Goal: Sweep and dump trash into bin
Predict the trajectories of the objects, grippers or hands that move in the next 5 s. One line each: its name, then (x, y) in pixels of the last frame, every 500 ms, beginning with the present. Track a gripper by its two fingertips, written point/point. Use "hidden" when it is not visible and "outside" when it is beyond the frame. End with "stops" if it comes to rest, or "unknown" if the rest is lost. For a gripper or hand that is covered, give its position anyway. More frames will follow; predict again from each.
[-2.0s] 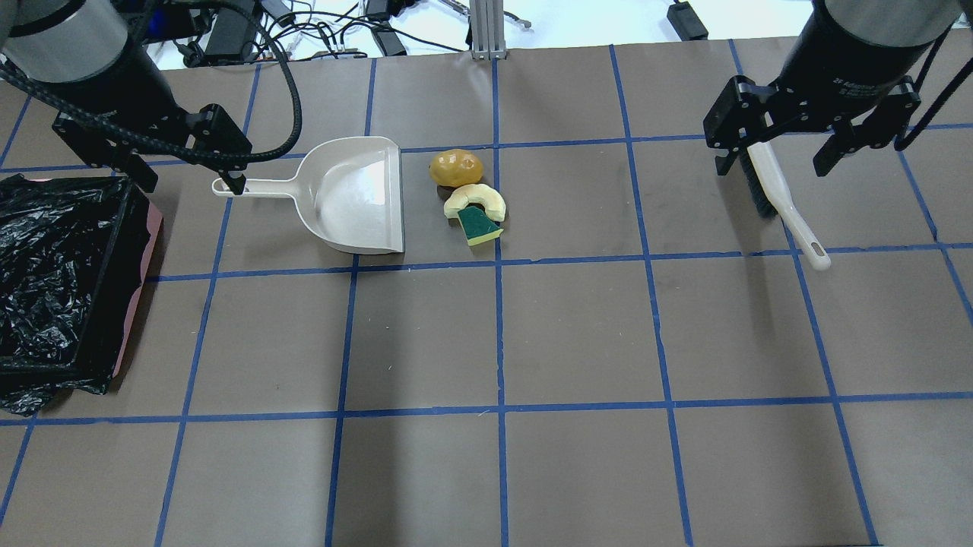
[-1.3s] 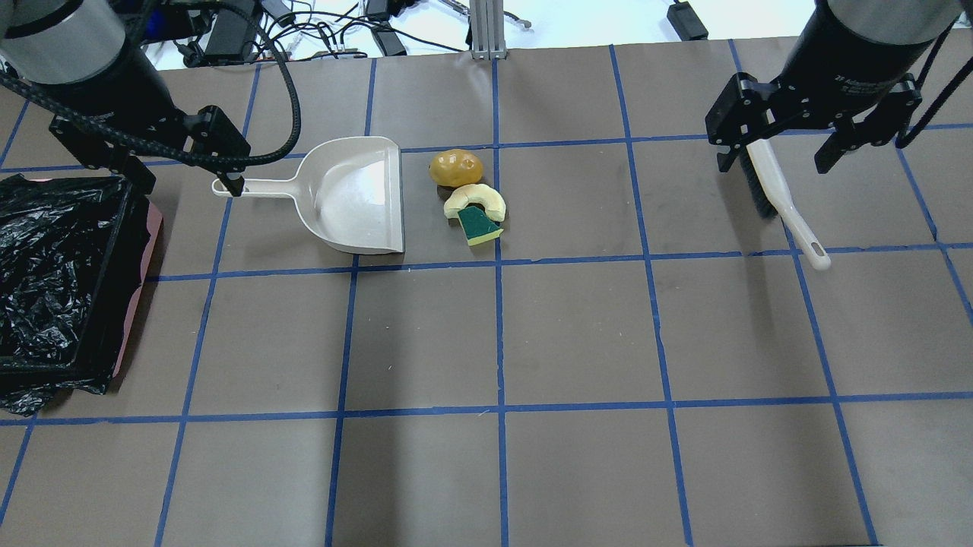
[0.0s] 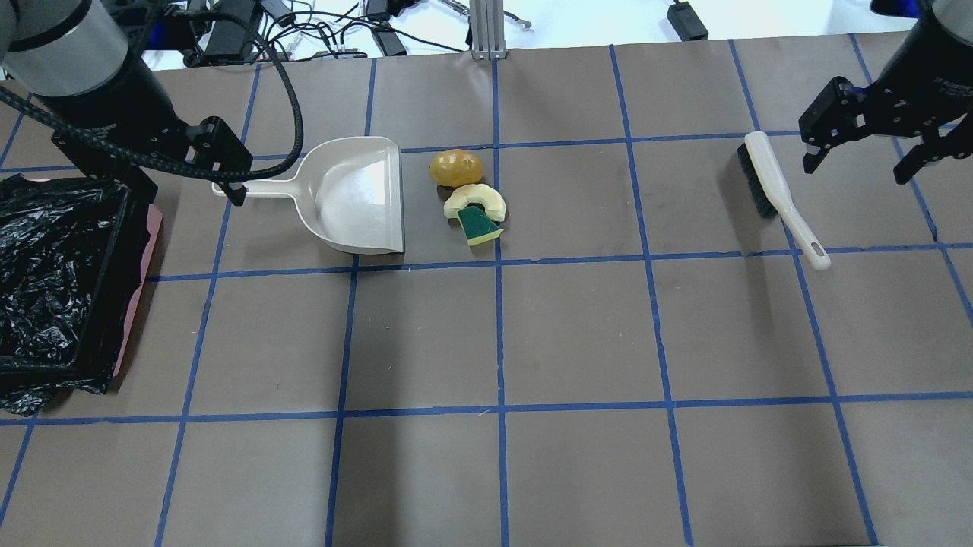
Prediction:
white hand brush with black bristles: (777, 191) (777, 191) (777, 191) (777, 191) (777, 191) (777, 191) (777, 191) (779, 191) (786, 188) (787, 177) (774, 168)
robot's right gripper: (810, 170)/(894, 181) (831, 178)/(911, 180) (826, 197)/(898, 199) (808, 226)/(872, 229) (795, 245)/(855, 247) (788, 253)/(846, 252) (785, 255)/(841, 254) (793, 259)/(828, 258) (804, 258)/(821, 257) (806, 247)/(824, 246) (790, 236)/(807, 235)

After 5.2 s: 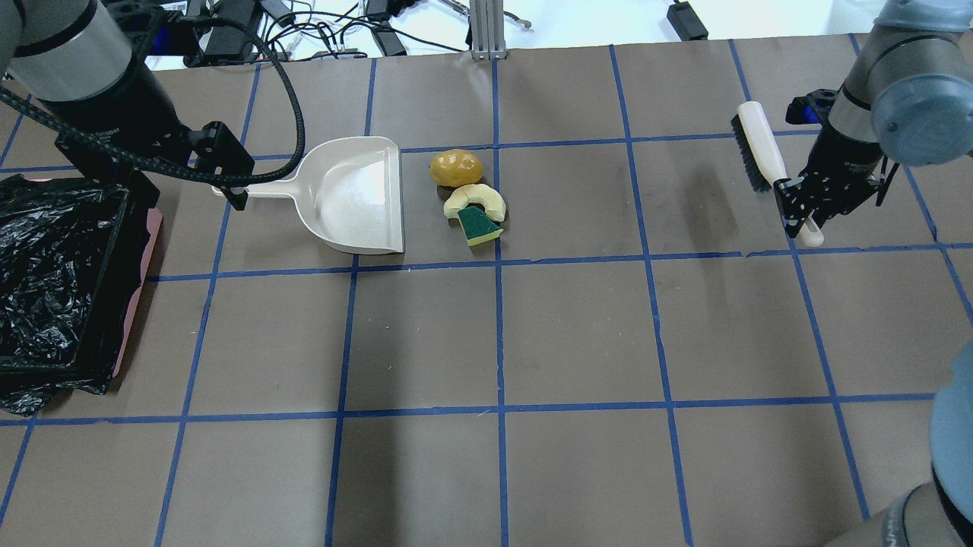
white hand brush with black bristles: (769, 166) (750, 152) (742, 146) (728, 145) (708, 148) (688, 153) (670, 162) (648, 169) (626, 176) (608, 183) (595, 188)
robot's right gripper: (782, 232)/(799, 230) (758, 224)/(775, 221) (756, 221)/(773, 218) (760, 217)/(778, 214) (730, 221)/(748, 219) (694, 229)/(712, 228) (674, 234)/(692, 234) (648, 240)/(665, 241) (625, 246)/(643, 248) (603, 253)/(621, 255) (586, 259)/(604, 260)

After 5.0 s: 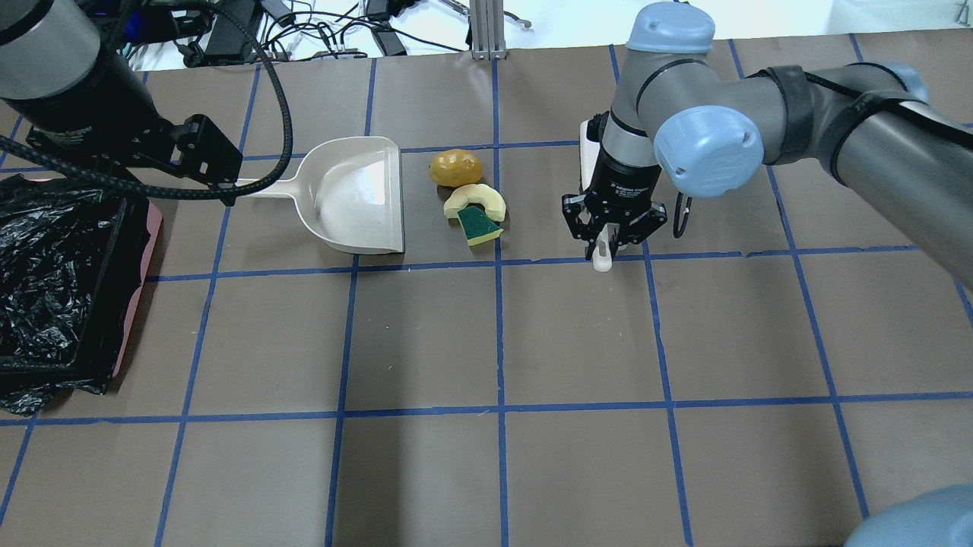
white hand brush with black bristles: (594, 188) (577, 195) (568, 199) (566, 198) (566, 197) (566, 196) (566, 196) (566, 197) (567, 199) (566, 201) (548, 209)
robot's left gripper: (144, 195)/(231, 196) (142, 197)/(229, 198) (143, 196)/(230, 198) (158, 196)/(237, 207) (195, 153)/(242, 192) (218, 146)/(224, 195) (253, 155)/(239, 201) (254, 161)/(241, 205) (251, 167)/(241, 208) (250, 175)/(243, 203) (249, 181)/(245, 198)
robot's right gripper: (586, 259)/(604, 261) (571, 265)/(589, 267) (561, 267)/(578, 269) (560, 266)/(577, 268) (559, 265)/(577, 267) (559, 264)/(577, 266) (559, 264)/(576, 266) (559, 265)/(577, 268) (559, 266)/(577, 268) (555, 270)/(572, 272) (542, 276)/(559, 277)

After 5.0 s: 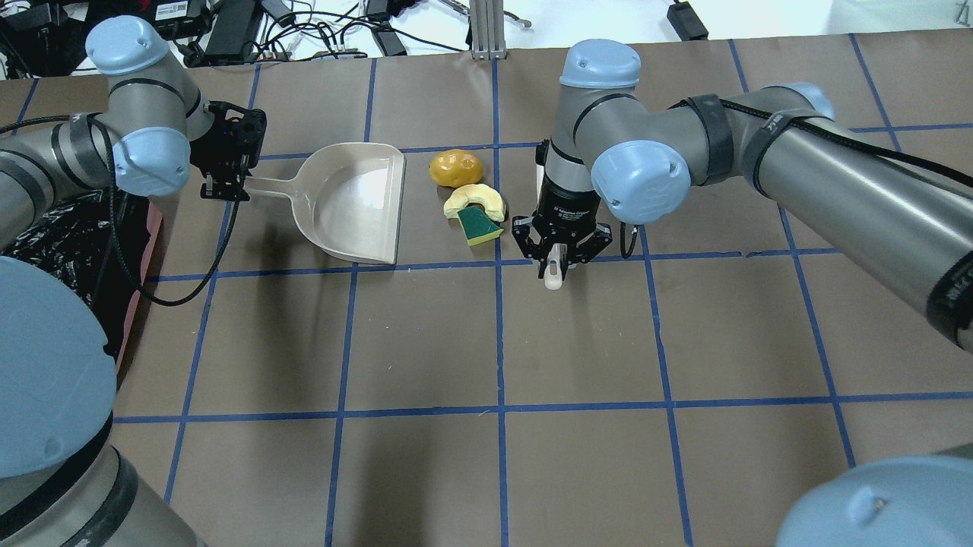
white hand brush with black bristles: (547, 210) (547, 213) (542, 216) (532, 220) (524, 223) (509, 229) (488, 223) (476, 215) (467, 209) stops
yellow-orange toy potato: (456, 169) (456, 169) (456, 169) (456, 169) (456, 169) (456, 169) (454, 163) (452, 157) (450, 152) stops
pale yellow curved food piece: (474, 199) (474, 199) (474, 199) (474, 199) (474, 199) (473, 199) (461, 195) (450, 191) (442, 187) stops
green and yellow sponge: (479, 225) (479, 225) (479, 225) (479, 225) (479, 225) (478, 224) (466, 219) (454, 213) (446, 209) stops
robot's right gripper: (541, 276)/(558, 277) (541, 279)/(558, 281) (537, 283)/(554, 285) (527, 286)/(544, 288) (516, 290)/(532, 292) (502, 294)/(518, 297) (482, 290)/(499, 294) (460, 278)/(476, 282) (456, 273)/(473, 276) (455, 267)/(471, 271) (459, 265)/(475, 268)

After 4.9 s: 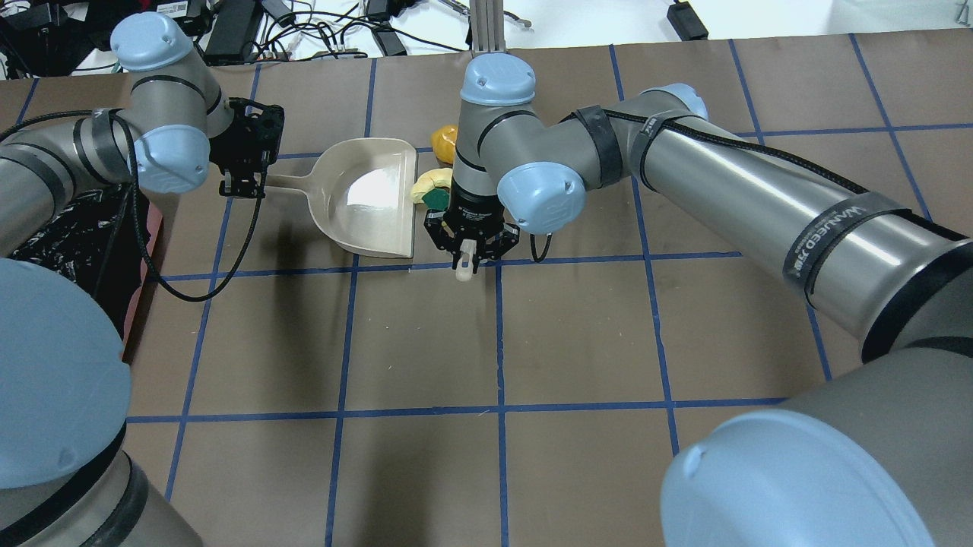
white hand brush with black bristles: (468, 204) (472, 197) (473, 192) (473, 191) (474, 189) (472, 188) (468, 185) (464, 182) (452, 182) (432, 185) (416, 190)
yellow-orange toy potato: (453, 146) (453, 147) (453, 147) (453, 147) (453, 147) (452, 147) (449, 147) (446, 147) (438, 148) (425, 150) hidden
pale yellow curved food piece: (439, 184) (439, 184) (439, 184) (439, 184) (439, 184) (439, 184) (437, 183) (436, 183) (427, 183) (411, 184) hidden
green and yellow sponge: (444, 205) (444, 205) (444, 205) (444, 205) (444, 205) (444, 205) (443, 204) (441, 204) (432, 205) (414, 208) hidden
robot's right gripper: (458, 265)/(474, 268) (462, 261)/(478, 264) (464, 255)/(480, 258) (469, 253)/(485, 256) (467, 251)/(483, 254) (464, 245)/(480, 248) (461, 241)/(477, 243) (457, 238)/(472, 241) (448, 241)/(463, 243) (427, 244)/(443, 247) (400, 247)/(415, 252)

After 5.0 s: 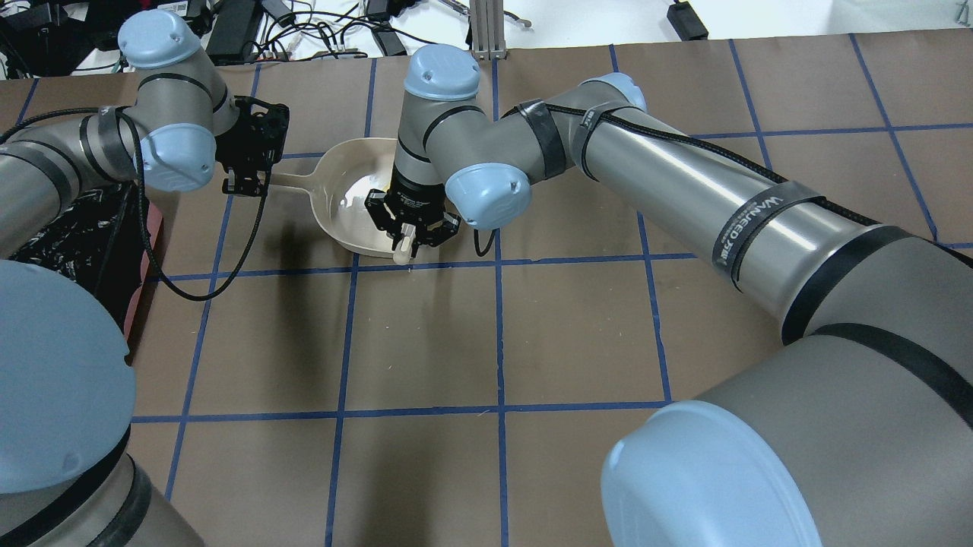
white hand brush with black bristles: (415, 190) (397, 201) (381, 206) (408, 189) (428, 186) (431, 189) (429, 195) (430, 207) (425, 212) (420, 216) (418, 219)
robot's right gripper: (398, 247)/(414, 252) (367, 259)/(383, 266) (332, 265)/(347, 275) (385, 253)/(402, 260) (427, 250)/(444, 253) (430, 252)/(446, 253) (426, 258)/(443, 260) (430, 271)/(446, 273) (433, 277)/(449, 279) (419, 278)/(435, 282) (399, 273)/(415, 278)

